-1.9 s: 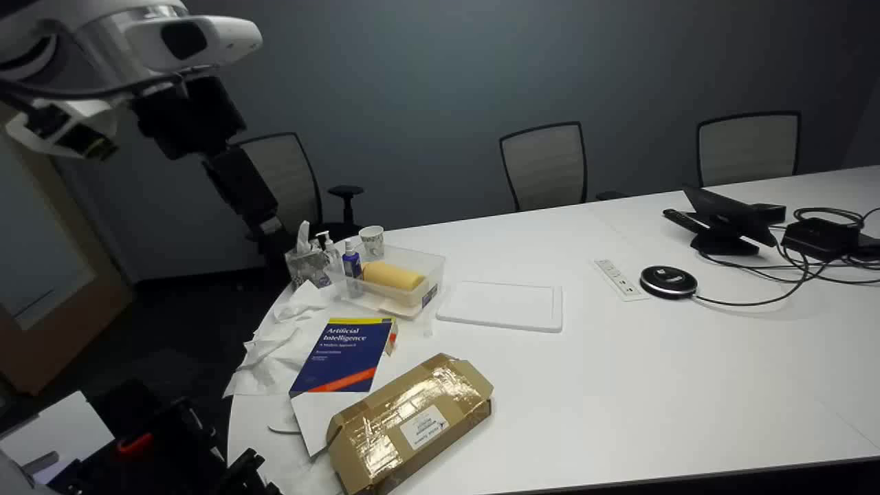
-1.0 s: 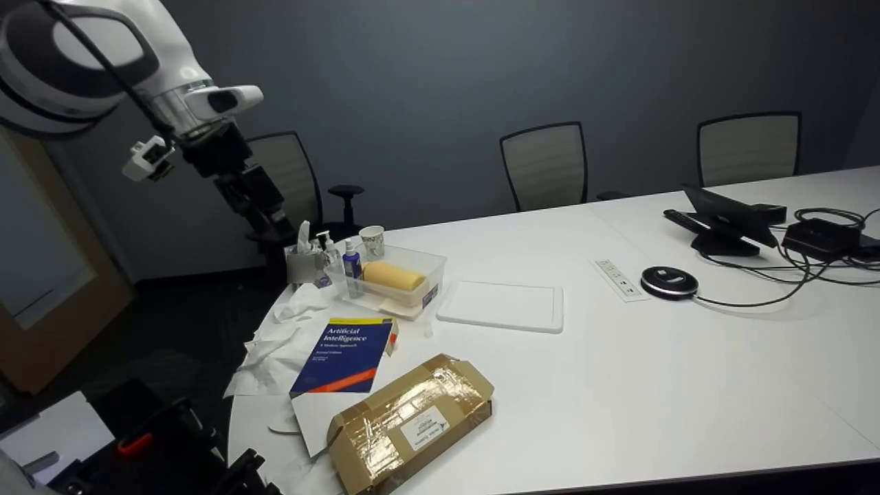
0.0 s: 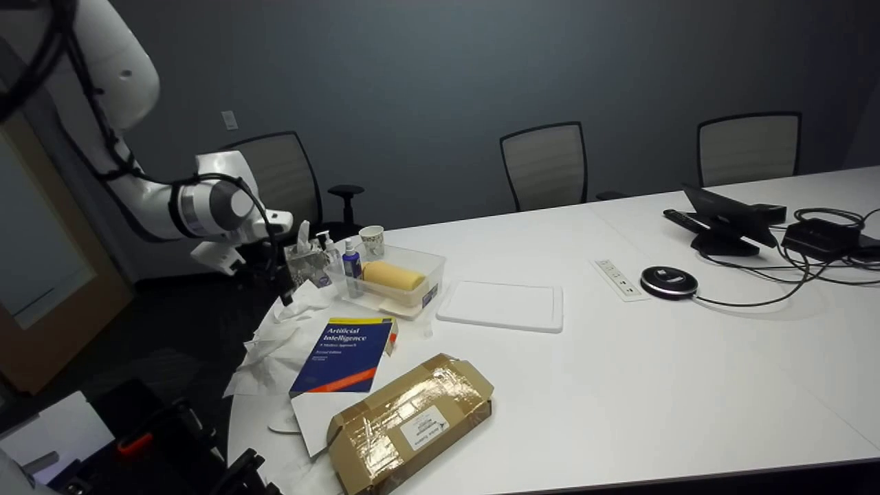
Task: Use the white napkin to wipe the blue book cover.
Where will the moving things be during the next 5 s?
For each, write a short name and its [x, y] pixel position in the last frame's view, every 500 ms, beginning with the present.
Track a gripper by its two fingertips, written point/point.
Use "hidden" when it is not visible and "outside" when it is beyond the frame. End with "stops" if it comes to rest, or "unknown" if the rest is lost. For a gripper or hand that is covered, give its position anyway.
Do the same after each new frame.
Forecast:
white napkin: [272, 357] [272, 357] [274, 357] [276, 356] [286, 338] [321, 330] [337, 331] [340, 332] [342, 333] [344, 340] [324, 368]
gripper: [289, 301]/[267, 292] [290, 337]/[269, 326] [292, 357]/[277, 349] [289, 352]/[285, 350] [300, 331]/[297, 330] [338, 314]/[335, 312] [362, 336]/[360, 334] [357, 330]/[355, 328] [361, 324]/[359, 323] [363, 332]/[361, 330] [348, 358]/[346, 356]

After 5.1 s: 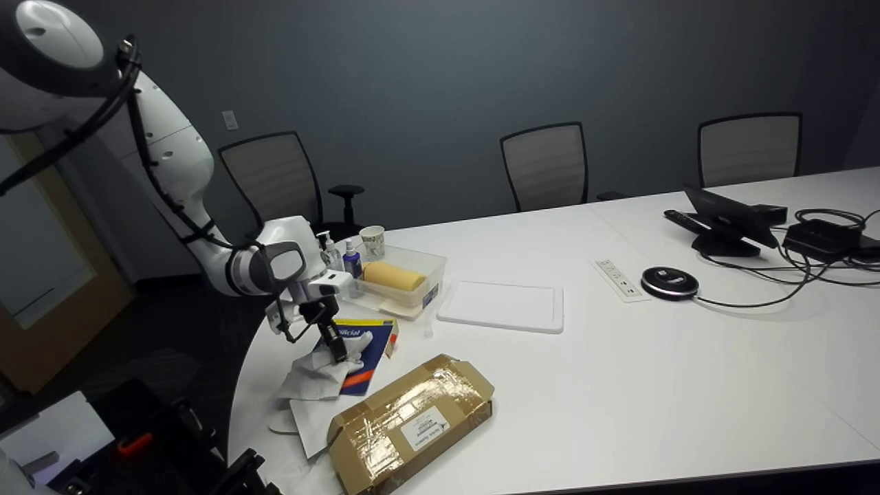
white napkin: [322, 371] [314, 387] [318, 381] [329, 357] [331, 351] [327, 358] [323, 364] [311, 390] [312, 390] [314, 365] [305, 336]
gripper: [345, 363]/[343, 361] [332, 383]/[331, 380] [335, 375]/[334, 373] [350, 349]/[348, 348] [353, 337]/[351, 336] [353, 340]/[351, 338] [342, 359]/[341, 358] [328, 388]/[328, 386] [328, 390]/[328, 387] [338, 354]/[337, 352] [325, 322]/[323, 320]

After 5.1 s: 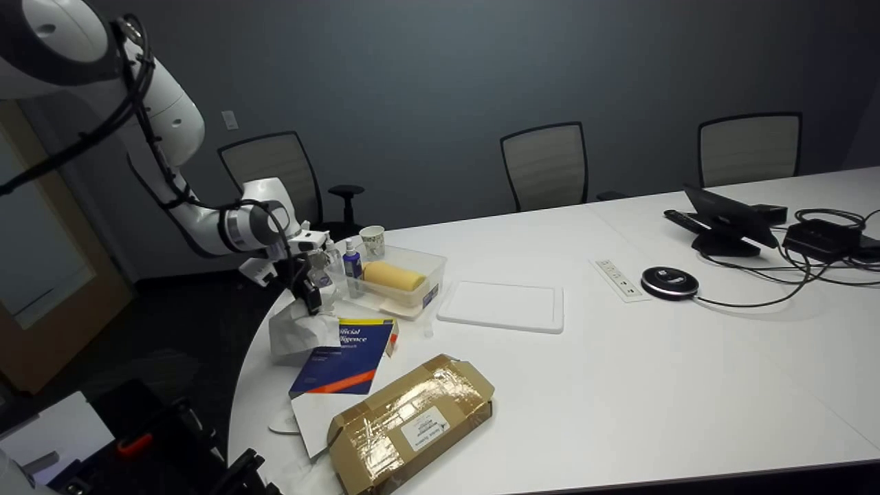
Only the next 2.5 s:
white napkin: [303, 329] [279, 332] [269, 342] [269, 351] stops
gripper: [317, 315]/[315, 314] [283, 316]/[280, 315] [281, 327]/[275, 325] [283, 319]/[263, 313] [292, 303]/[269, 296] [317, 288]/[296, 280]

